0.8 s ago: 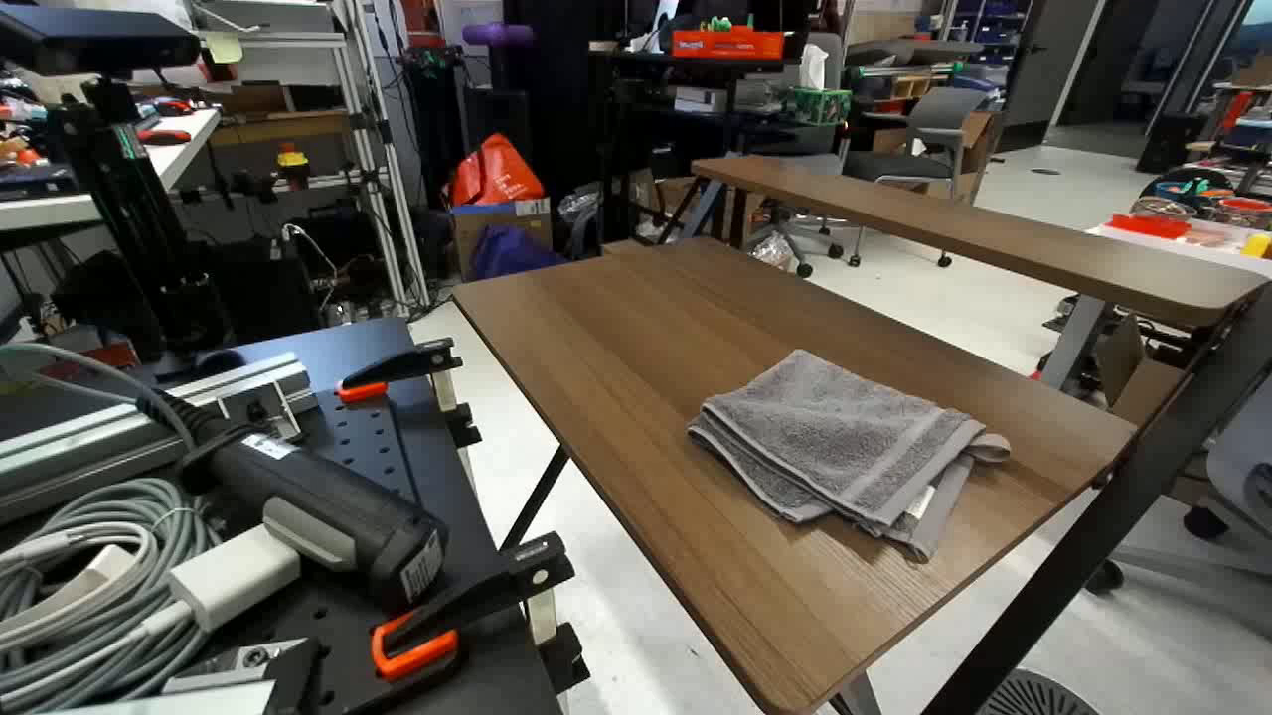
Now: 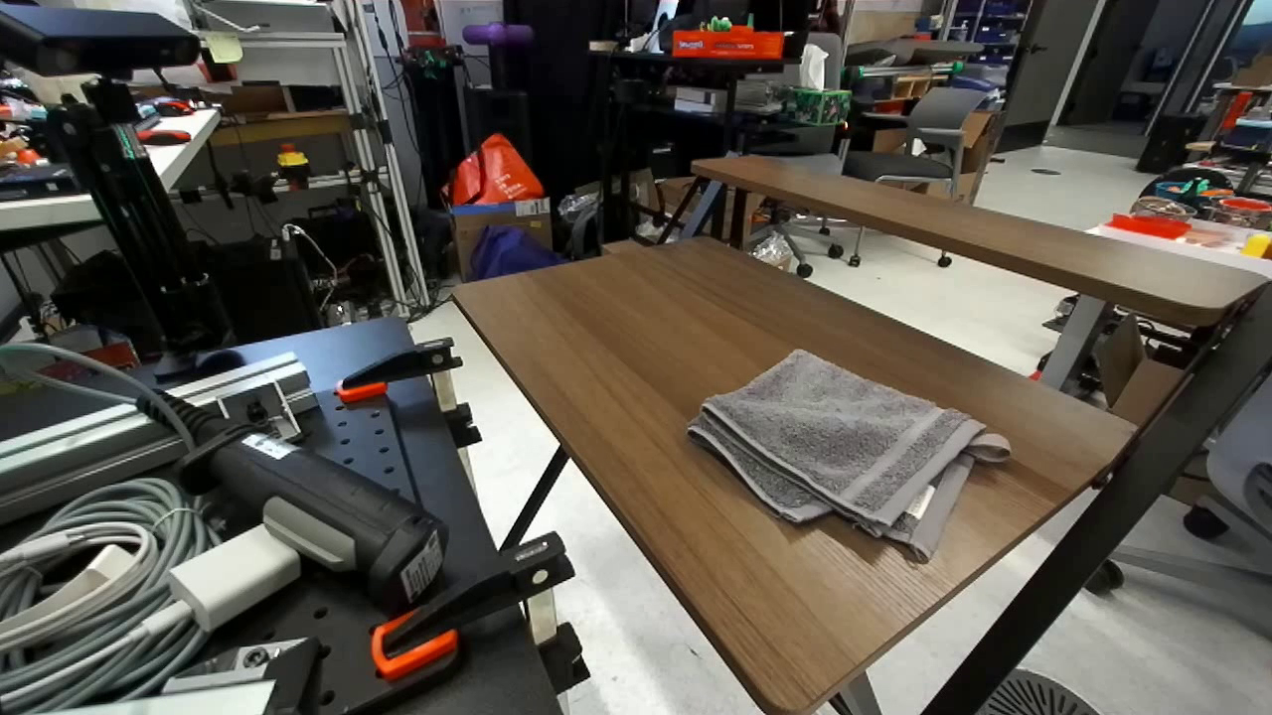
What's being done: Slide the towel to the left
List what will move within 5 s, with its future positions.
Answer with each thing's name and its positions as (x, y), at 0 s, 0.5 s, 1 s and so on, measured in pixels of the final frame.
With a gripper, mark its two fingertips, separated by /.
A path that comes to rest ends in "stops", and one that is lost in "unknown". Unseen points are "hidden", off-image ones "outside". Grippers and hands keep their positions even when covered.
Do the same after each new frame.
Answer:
gripper: outside outside outside outside outside outside outside outside (663, 17)/(649, 39) (778, 209)/(753, 200) (825, 335)/(799, 298)

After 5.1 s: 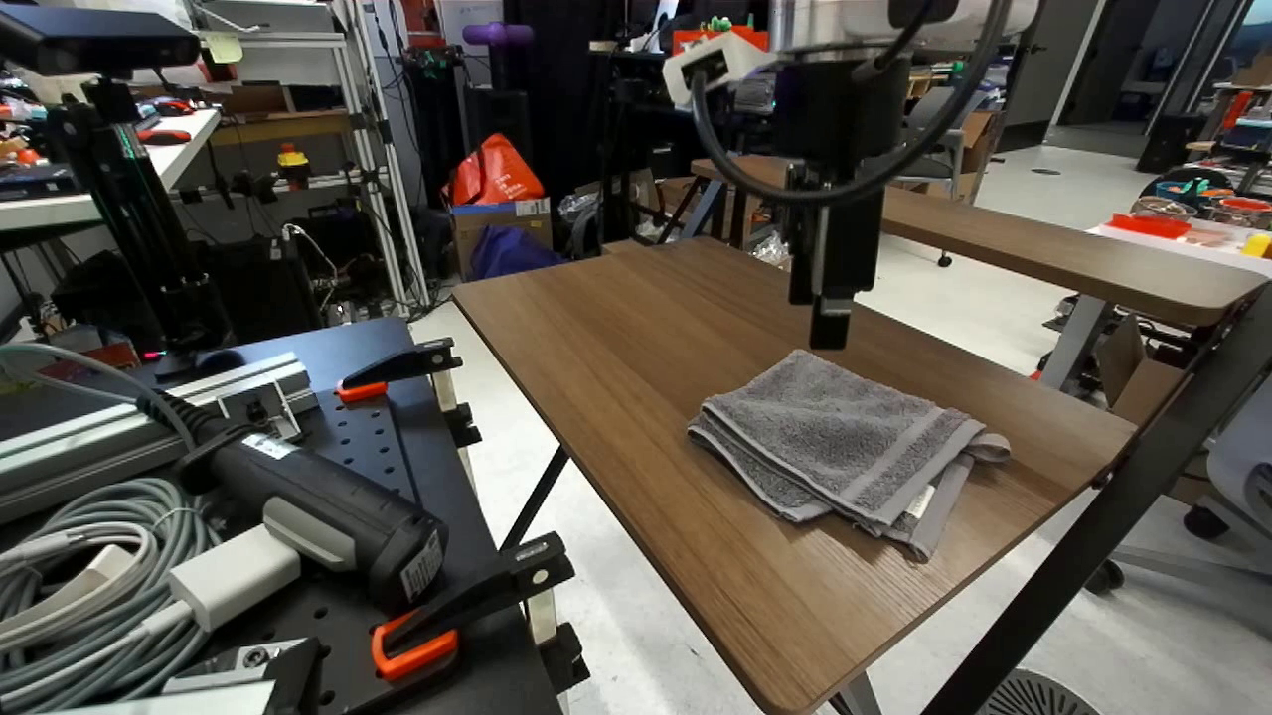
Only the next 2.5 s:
gray folded towel: (845, 449) (845, 449) (845, 449) (799, 421) (702, 367) (630, 327)
gripper: (828, 346)/(804, 306) (835, 416)/(824, 361) (816, 468)/(813, 410) (773, 473)/(770, 418) (677, 420)/(673, 379) (608, 368)/(602, 337)

